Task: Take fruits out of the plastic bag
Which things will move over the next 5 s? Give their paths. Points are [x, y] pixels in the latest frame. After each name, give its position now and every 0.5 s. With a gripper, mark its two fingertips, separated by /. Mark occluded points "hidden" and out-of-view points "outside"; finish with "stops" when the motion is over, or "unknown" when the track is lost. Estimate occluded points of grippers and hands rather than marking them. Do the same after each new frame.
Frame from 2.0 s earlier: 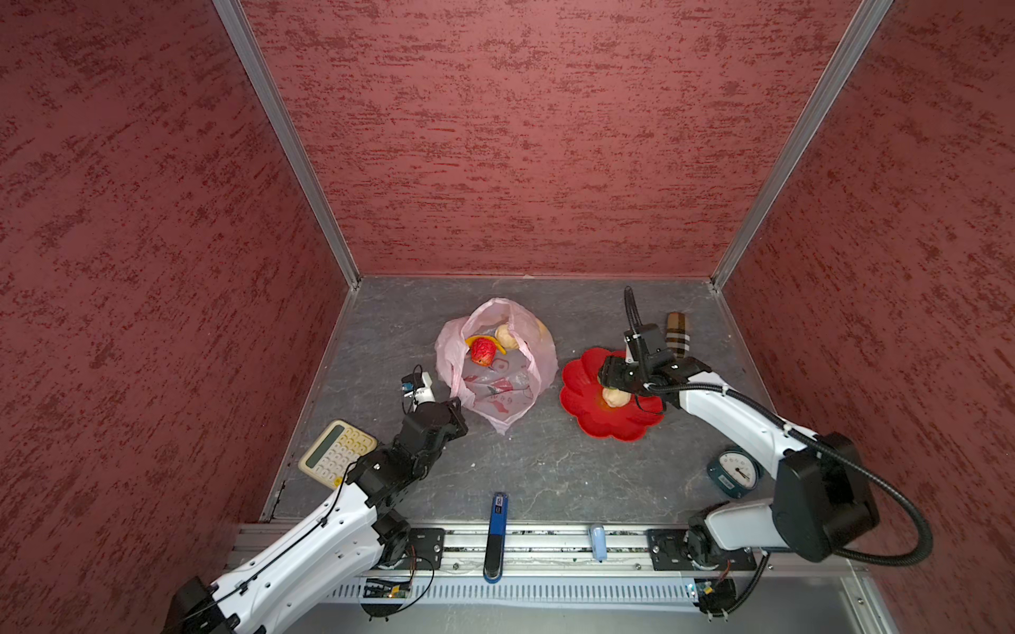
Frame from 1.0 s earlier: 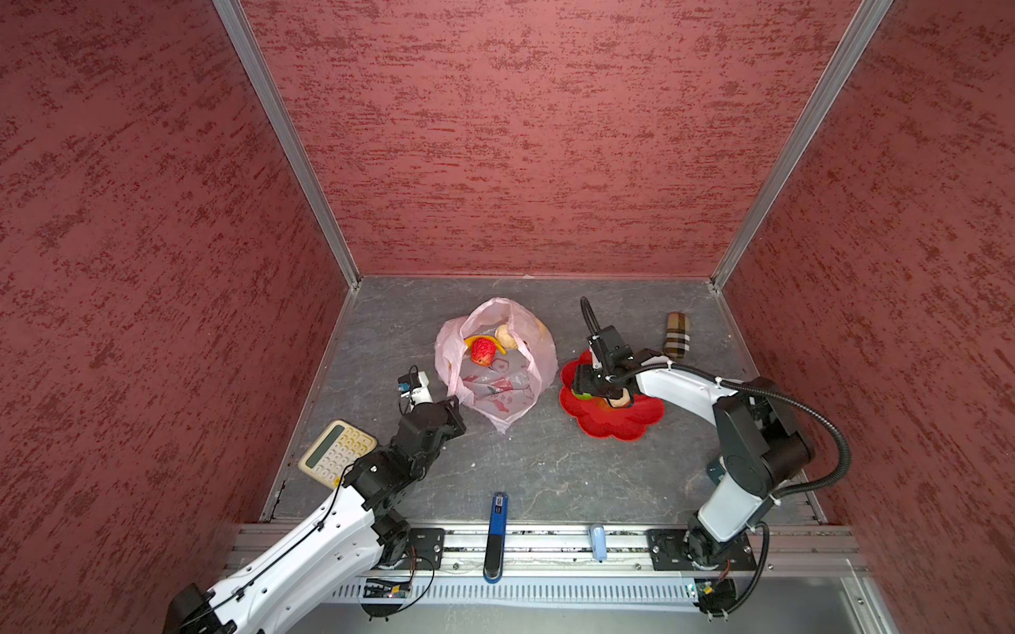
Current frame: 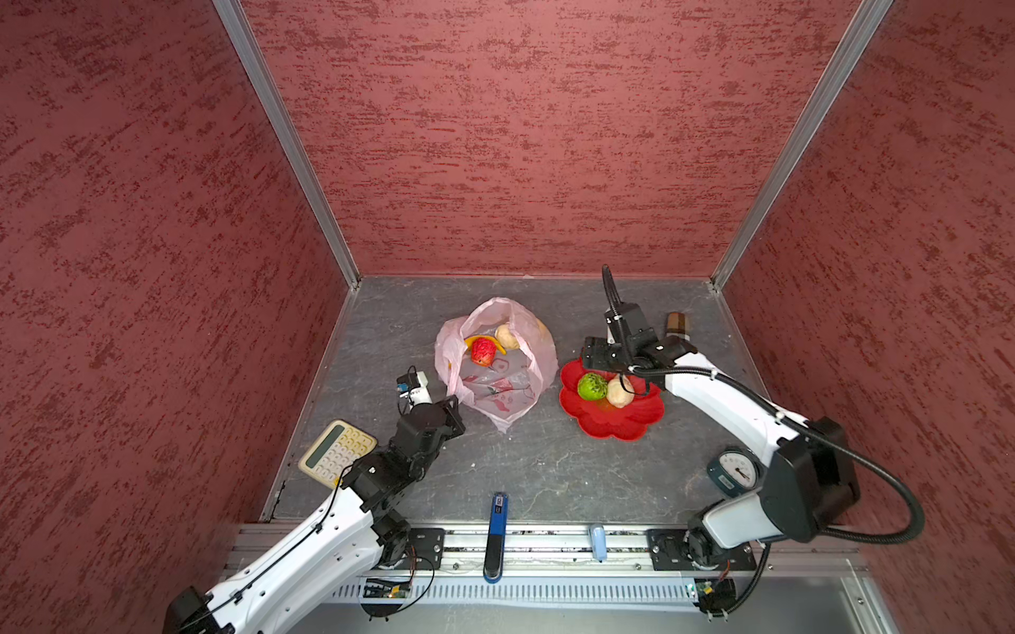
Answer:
robot's left gripper: [450, 400]/[456, 398] [447, 401]/[453, 399] [442, 407]/[448, 404] [438, 412]/[444, 410] [439, 413]/[445, 410] [443, 406]/[449, 403] [443, 411]/[448, 408] [447, 418]/[452, 415] stops
robot's right gripper: [581, 353]/[611, 357] [510, 317]/[539, 310] [453, 337]/[477, 332] [483, 343]/[505, 341] [483, 352]/[506, 349] [480, 367]/[504, 363] [472, 362]/[500, 361] [477, 353]/[504, 358] [474, 346]/[499, 353] [475, 346]/[493, 351] [482, 355]/[500, 359]

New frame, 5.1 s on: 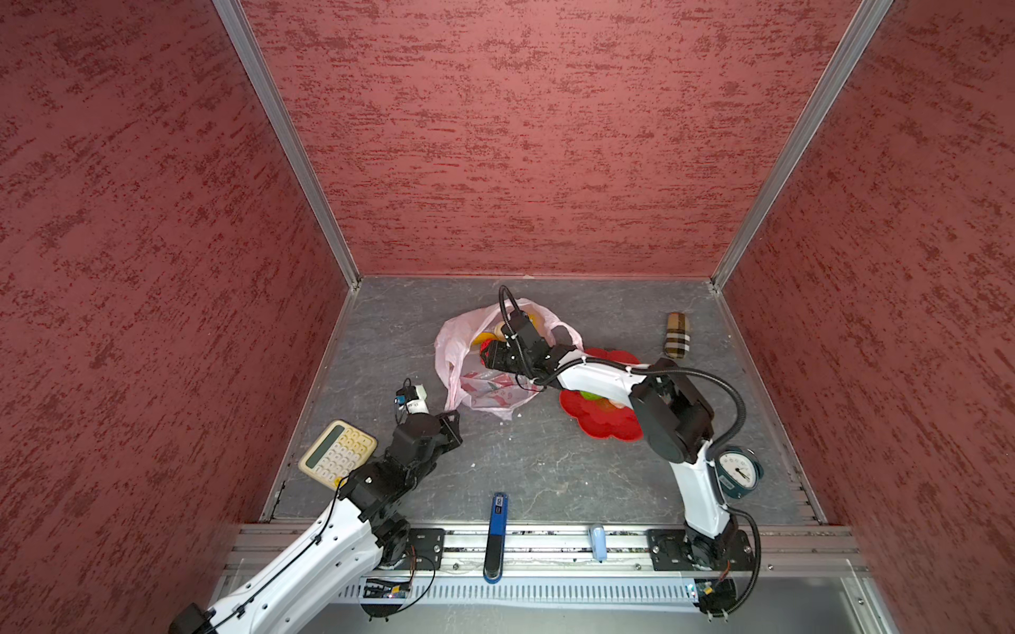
red apple: [490, 352] [495, 351] [560, 325] [614, 390] [603, 411] stops
round beige fruit: hidden [508, 330] [508, 331] [508, 331] [508, 331] [508, 331] [508, 331] [508, 332] [506, 340] [501, 348] [500, 349]
yellow banana: [487, 339] [482, 339] [481, 339] [481, 339] [481, 339] [481, 339] [481, 340] [485, 342] [483, 352] [477, 360] [475, 361]
yellow lemon: [533, 323] hidden [528, 330] [528, 330] [528, 330] [528, 330] [528, 329] [529, 329] [526, 336] [522, 343] [522, 344]
robot's left gripper: [452, 415]/[458, 413] [454, 402]/[459, 400] [455, 400]/[460, 397] [456, 398]/[461, 396] [455, 398]/[461, 396] [454, 399]/[459, 396] [450, 402]/[453, 401] [453, 420]/[454, 420] [443, 441]/[443, 441] [443, 445]/[443, 445] [450, 434]/[450, 434]
robot's right gripper: [482, 354]/[500, 358] [481, 362]/[500, 361] [550, 331]/[571, 331] [602, 396]/[624, 400] [594, 412]/[615, 416] [591, 412]/[613, 417] [588, 408]/[619, 414] [590, 381]/[622, 387] [591, 370]/[624, 375] [601, 338]/[636, 342] [535, 309]/[564, 302]

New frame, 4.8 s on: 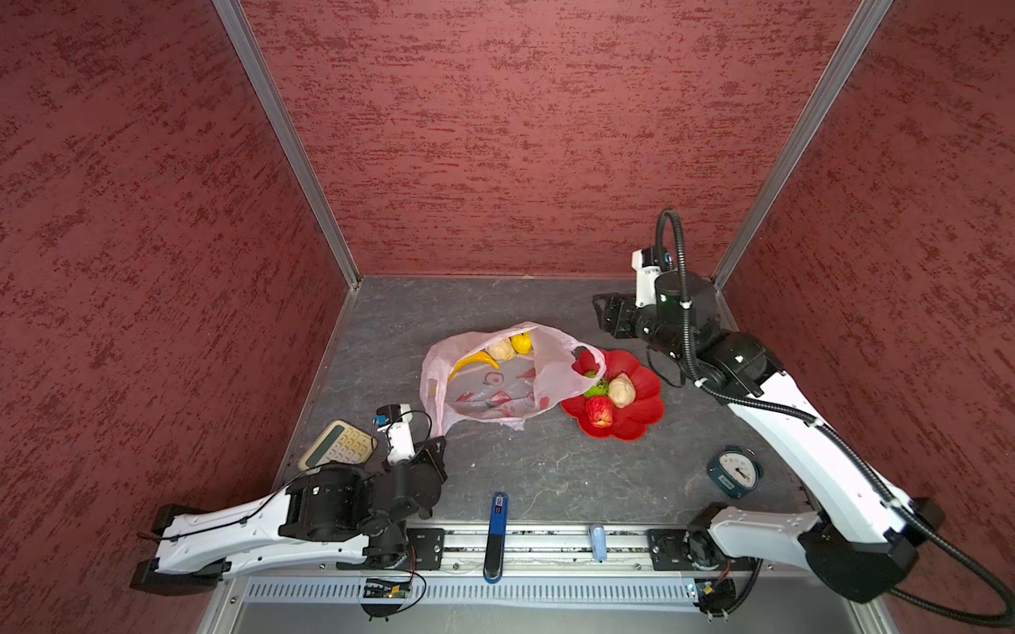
robot's left gripper: [444, 441]/[444, 440] [453, 431]/[453, 431] [454, 435]/[454, 434] [451, 444]/[451, 444] [452, 444]/[453, 444] [465, 432]/[465, 432] stops
robot's right gripper: [590, 301]/[621, 300] [489, 352]/[513, 342] [475, 365]/[498, 357] [482, 351]/[508, 348] [482, 346]/[511, 344] [483, 339]/[513, 339] [486, 341]/[516, 340] [486, 345]/[514, 345] [488, 342]/[511, 342] [492, 348]/[512, 348] [483, 344]/[509, 344]

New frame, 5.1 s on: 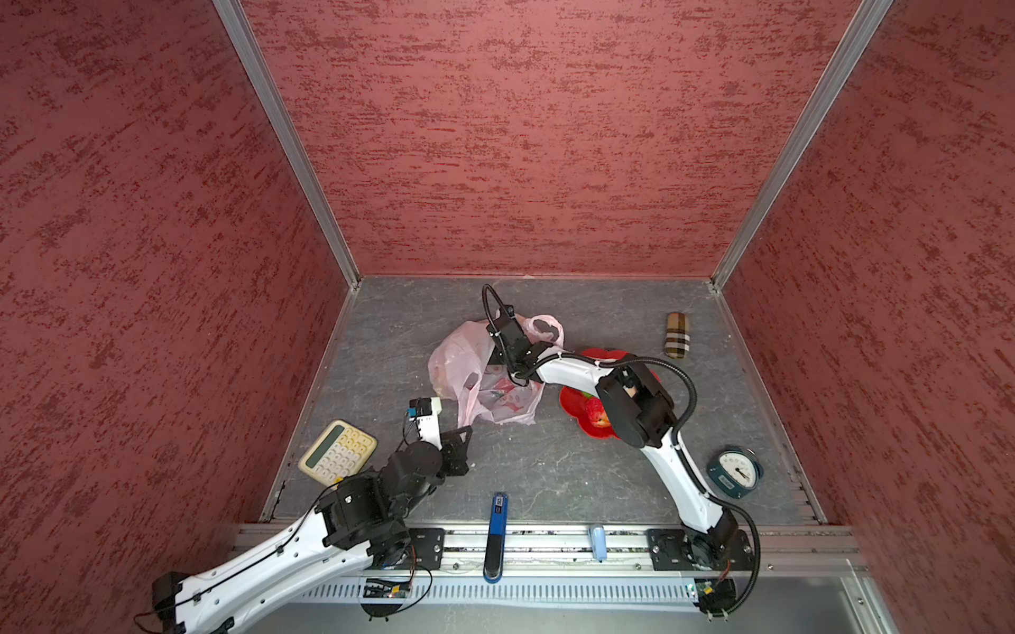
pink plastic bag: [492, 371] [492, 371] [493, 374] [493, 385] [477, 401] [479, 406] [476, 414] [479, 410] stops
yellow banana: hidden hidden hidden [460, 376] [449, 391] [449, 398] [449, 394] [457, 390] [460, 390] hidden hidden
robot's left gripper: [471, 430]/[471, 430] [476, 436]/[476, 436] [470, 440]/[471, 440] [440, 444]/[441, 444] [422, 446]/[423, 446] [427, 451]/[427, 450] [451, 445]/[451, 445] [455, 441]/[455, 441] [454, 446]/[454, 446] stops
robot's right gripper: [482, 343]/[508, 344] [478, 340]/[504, 343] [480, 342]/[507, 346] [474, 368]/[504, 368] [463, 420]/[492, 409] [456, 466]/[481, 447] [466, 419]/[494, 405] [467, 386]/[496, 378] [464, 378]/[495, 372] stops

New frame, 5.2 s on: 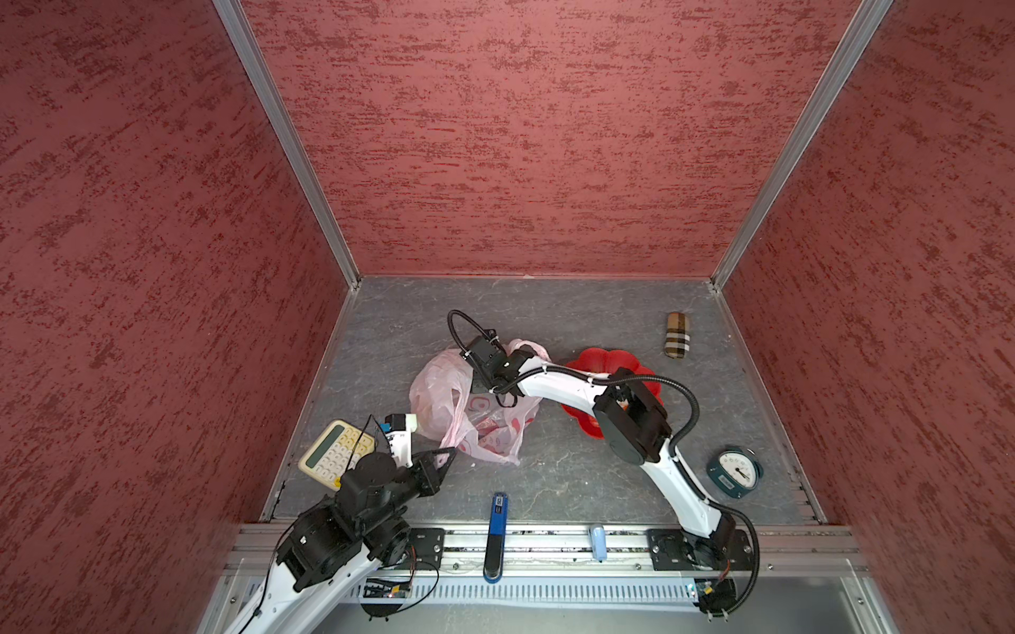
pink plastic bag: [476, 404] [479, 403] [482, 401] [484, 402] [486, 397] [491, 396] stops
round beige fruit: hidden hidden hidden [483, 374] [486, 367] [542, 346] [610, 333] [624, 357] [619, 359] [618, 364] [615, 371]
robot's right gripper: [473, 377]/[501, 375] [480, 378]/[503, 375] [476, 376]/[498, 371] [481, 392]/[501, 387] [482, 382]/[503, 376] [527, 368]/[549, 362] [615, 351]/[636, 355] [617, 368]/[636, 372] [612, 368]/[632, 372] stops

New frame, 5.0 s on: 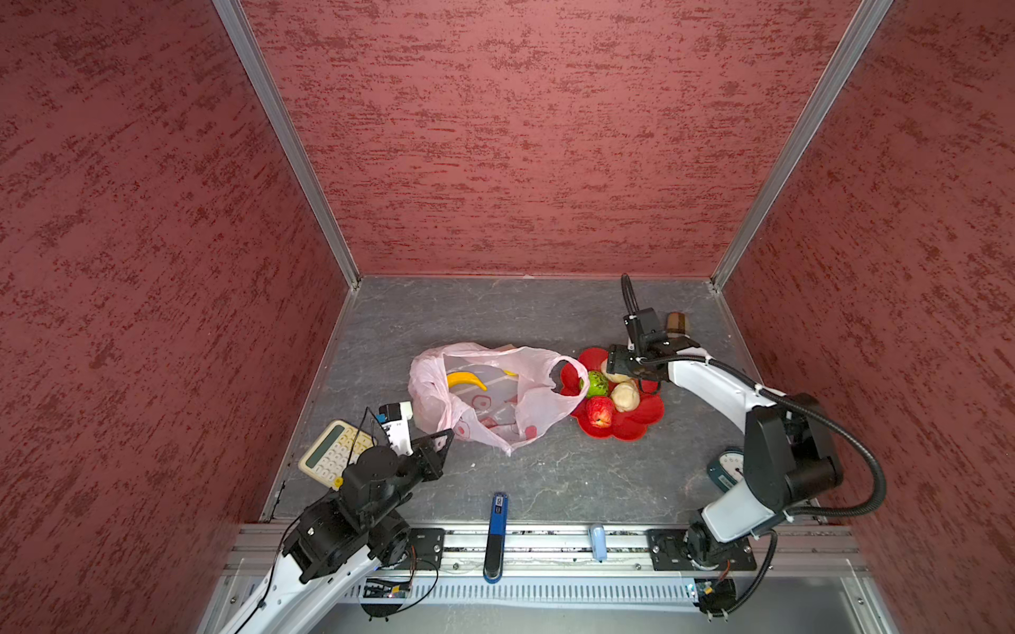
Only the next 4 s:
yellow banana: [465, 380] [463, 380] [463, 380] [463, 380] [465, 384] [471, 393] [478, 398] stops
yellow lemon: [509, 369] [509, 369] [509, 369] [509, 369] hidden hidden [493, 425] stops
robot's right gripper: [609, 362]/[637, 367] [599, 318]/[626, 320] [529, 333]/[555, 323] [519, 368]/[542, 356] [525, 357]/[525, 356] [489, 336]/[489, 335] [494, 358]/[495, 357] [527, 370]/[537, 364] [545, 339]/[558, 333]

